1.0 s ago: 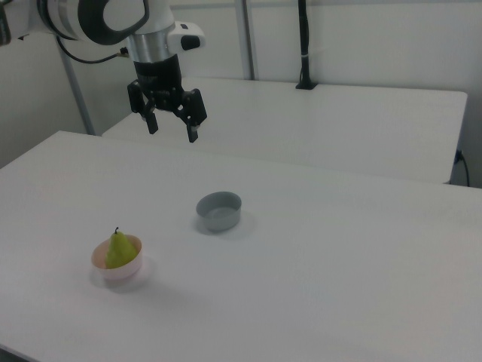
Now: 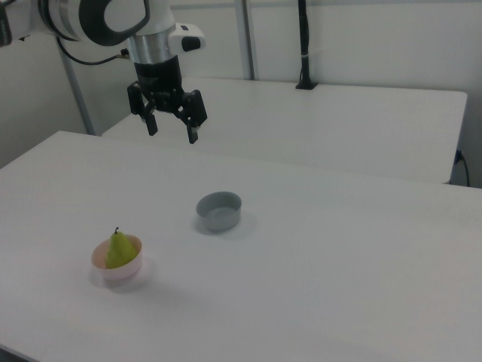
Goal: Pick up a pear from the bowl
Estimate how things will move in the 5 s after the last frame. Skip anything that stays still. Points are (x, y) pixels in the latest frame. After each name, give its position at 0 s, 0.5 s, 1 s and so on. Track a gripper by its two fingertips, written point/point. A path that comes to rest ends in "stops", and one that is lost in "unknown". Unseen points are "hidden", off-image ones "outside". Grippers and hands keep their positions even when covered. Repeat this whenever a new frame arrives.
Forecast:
green pear: (120, 252) (120, 252) (120, 252) (120, 252) (119, 252) (117, 252) (116, 243) (115, 224) (129, 203) (159, 182) (189, 161)
gripper: (193, 142)/(156, 135) (189, 148)/(147, 147) (160, 175)/(117, 175) (139, 209)/(100, 206) (131, 236)/(94, 234) (131, 249)/(97, 247) (127, 252)/(105, 250) (125, 239)/(103, 238) (123, 189)/(100, 187) (140, 154)/(116, 152) (190, 149)/(164, 148)

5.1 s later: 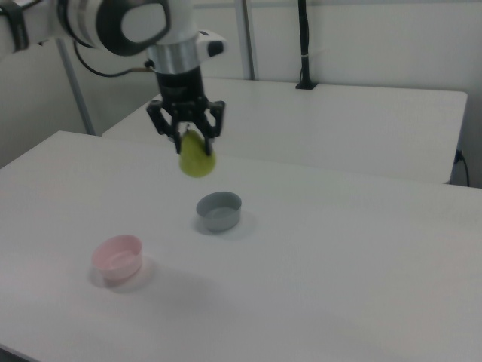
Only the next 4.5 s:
green pear: (197, 155) (256, 200) (288, 240) (294, 255) stops
gripper: (210, 154)/(184, 153) (271, 197)/(246, 195) (302, 242)/(279, 237) (305, 260)/(282, 253) (311, 258)/(277, 248) (298, 224)/(261, 213) (248, 180)/(212, 169) (189, 150)/(155, 138) (186, 142)/(150, 135) (189, 143)/(153, 136)

